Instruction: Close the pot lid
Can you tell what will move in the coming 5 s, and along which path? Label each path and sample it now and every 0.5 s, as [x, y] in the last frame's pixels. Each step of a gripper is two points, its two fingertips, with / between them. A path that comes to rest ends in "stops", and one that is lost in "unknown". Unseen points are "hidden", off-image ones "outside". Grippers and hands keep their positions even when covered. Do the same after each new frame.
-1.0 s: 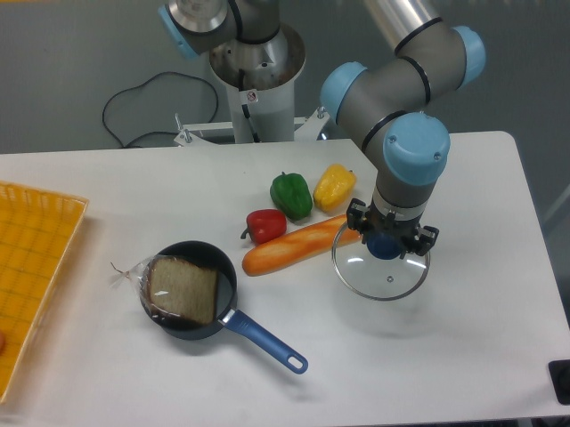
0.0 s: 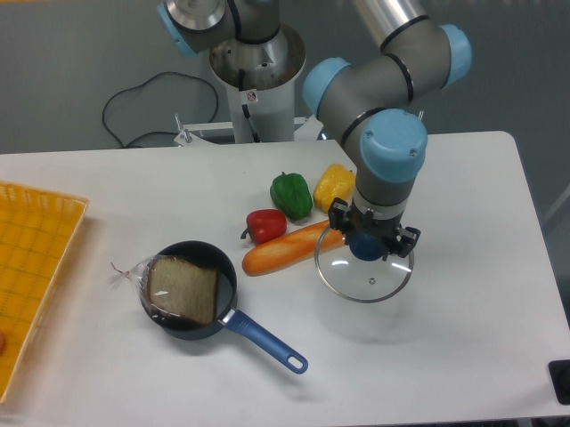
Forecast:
glass lid with blue knob: [364, 261] [334, 256] [294, 254] [249, 254] [215, 258] [194, 264] [181, 269] [175, 269] [174, 272] [175, 275] [175, 277]
gripper: [380, 254]/[354, 243] [349, 251]/[323, 239] [314, 247]/[288, 236] [266, 248]/[240, 237] [235, 252]/[209, 241] [211, 258]/[184, 246] [198, 264]/[172, 252] [193, 263]/[167, 250] [192, 268]/[166, 255] [193, 271]/[167, 259] [193, 274]/[167, 262]

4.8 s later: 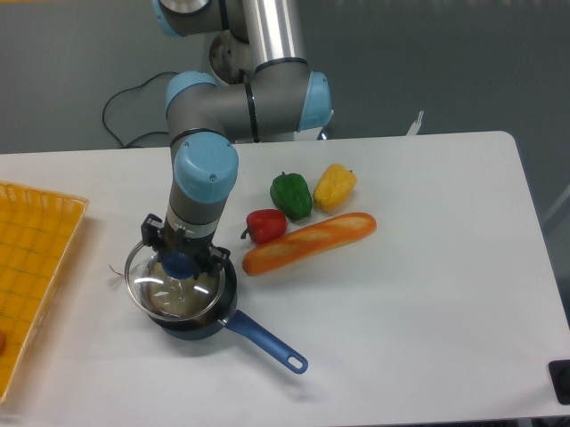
gripper: [192, 273]/[166, 261] [193, 275]/[167, 263] [194, 276]/[167, 264] [195, 279]/[168, 266] [199, 280]/[165, 264] [202, 281]/[162, 263] [206, 282]/[160, 260] [215, 287]/[166, 265] [267, 283]/[215, 267] [330, 270]/[278, 251] [365, 257]/[318, 233]

